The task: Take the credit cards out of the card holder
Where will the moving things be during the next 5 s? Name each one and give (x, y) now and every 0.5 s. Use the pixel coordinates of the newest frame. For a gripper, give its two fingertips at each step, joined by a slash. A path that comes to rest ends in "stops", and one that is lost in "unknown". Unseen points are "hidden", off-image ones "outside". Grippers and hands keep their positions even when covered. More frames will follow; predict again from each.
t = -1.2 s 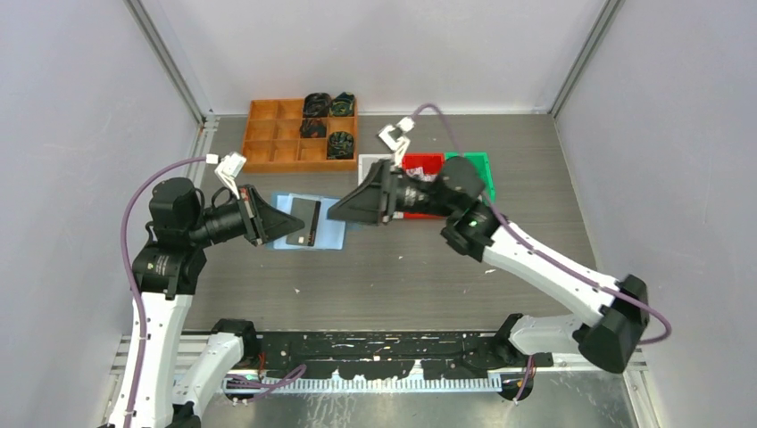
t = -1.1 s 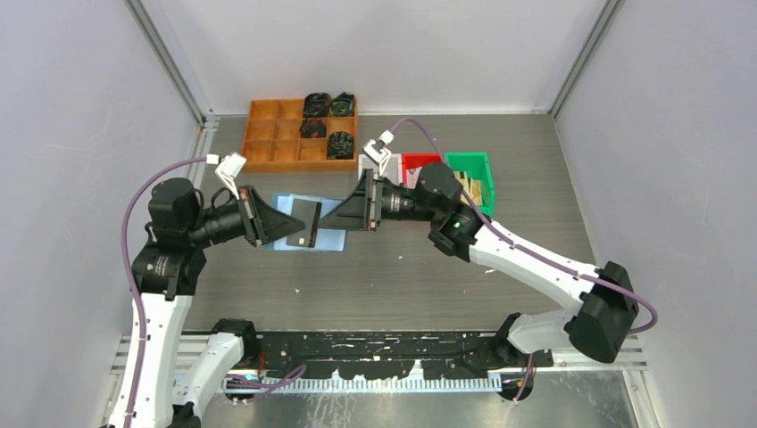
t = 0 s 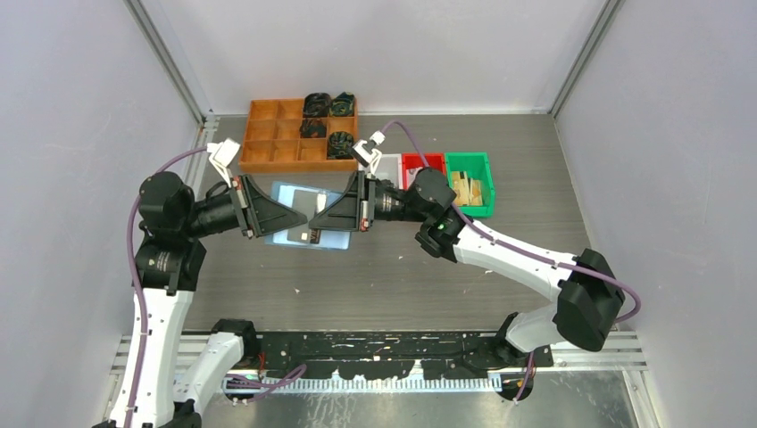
light blue card holder: (310, 216) (312, 215) (313, 222) (314, 278) (307, 287) (302, 275) stops
black credit card: (306, 218) (315, 217) (333, 213) (371, 189) (386, 181) (384, 183) (382, 185) stops
robot's left gripper: (306, 216)/(306, 216) (306, 215)/(306, 215) (304, 211)/(304, 211) (297, 221)/(299, 225) (293, 247)/(295, 249) (279, 234)/(293, 251) (275, 224)/(299, 242) (263, 209)/(292, 223) (244, 211)/(275, 213) (250, 214)/(279, 213) (251, 218)/(282, 218)
robot's right gripper: (309, 223)/(309, 224) (319, 223)/(319, 223) (336, 219)/(336, 219) (385, 189)/(386, 189) (387, 188)/(388, 188) (383, 182)/(384, 182) (376, 185)/(386, 186) (411, 159)/(445, 162) (520, 201)/(551, 222) (529, 209)/(556, 231) (498, 207)/(528, 221)

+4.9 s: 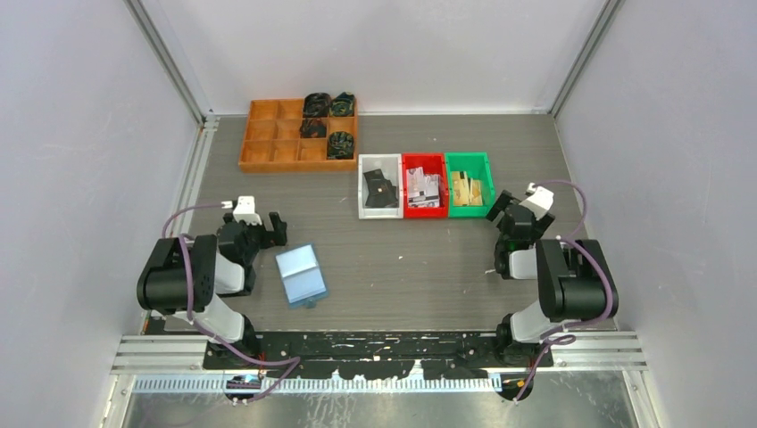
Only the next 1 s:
robot's left gripper: (252, 221)/(283, 220) (251, 204)/(283, 204) (252, 205)/(283, 205)

